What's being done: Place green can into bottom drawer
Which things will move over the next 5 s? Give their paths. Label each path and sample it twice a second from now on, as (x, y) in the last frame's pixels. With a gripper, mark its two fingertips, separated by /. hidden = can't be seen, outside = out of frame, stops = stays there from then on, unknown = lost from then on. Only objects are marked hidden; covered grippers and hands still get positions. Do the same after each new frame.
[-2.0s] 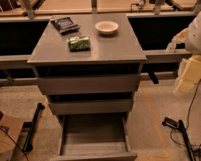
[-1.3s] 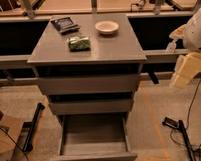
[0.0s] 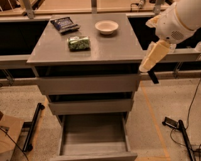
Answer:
green can: (79, 43) (79, 43) (79, 43) (79, 43) (79, 43) (79, 43) (79, 43) (79, 43) (78, 43) (79, 37) (80, 31)
robot gripper: (142, 70)/(146, 24) (125, 62)/(129, 19) (109, 53)/(111, 15) (102, 53)/(105, 18) (95, 53)/(99, 21) (88, 53)/(92, 26) (83, 56)/(88, 32) (81, 53)/(85, 36) (80, 49)/(84, 37) (83, 44)/(86, 30) (85, 38)/(87, 23)

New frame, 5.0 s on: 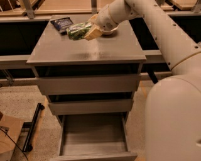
green can: (80, 31) (86, 39) (92, 52) (93, 66) (95, 73) (99, 90) (100, 97) (102, 103) (105, 111) (104, 119) (103, 124)
robot gripper: (85, 38)/(87, 23) (90, 46)/(92, 30) (96, 59)/(99, 43) (97, 73)/(100, 57) (99, 80)/(101, 65) (102, 97)/(105, 83) (103, 104)/(106, 91) (104, 109)/(107, 96) (106, 117)/(109, 105) (105, 125)/(108, 114) (104, 130)/(107, 120)

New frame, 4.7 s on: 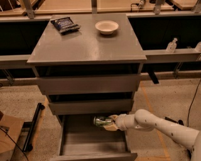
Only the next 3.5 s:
green can: (104, 121) (102, 125) (101, 129) (100, 134) (100, 139) (99, 141) (101, 142) (102, 144)
robot gripper: (105, 127)/(108, 117) (103, 131)/(107, 121) (102, 135)/(106, 125) (101, 140)/(104, 130) (101, 144)/(104, 135) (100, 145)/(104, 136) (99, 147)/(104, 134) (98, 149)/(105, 131)

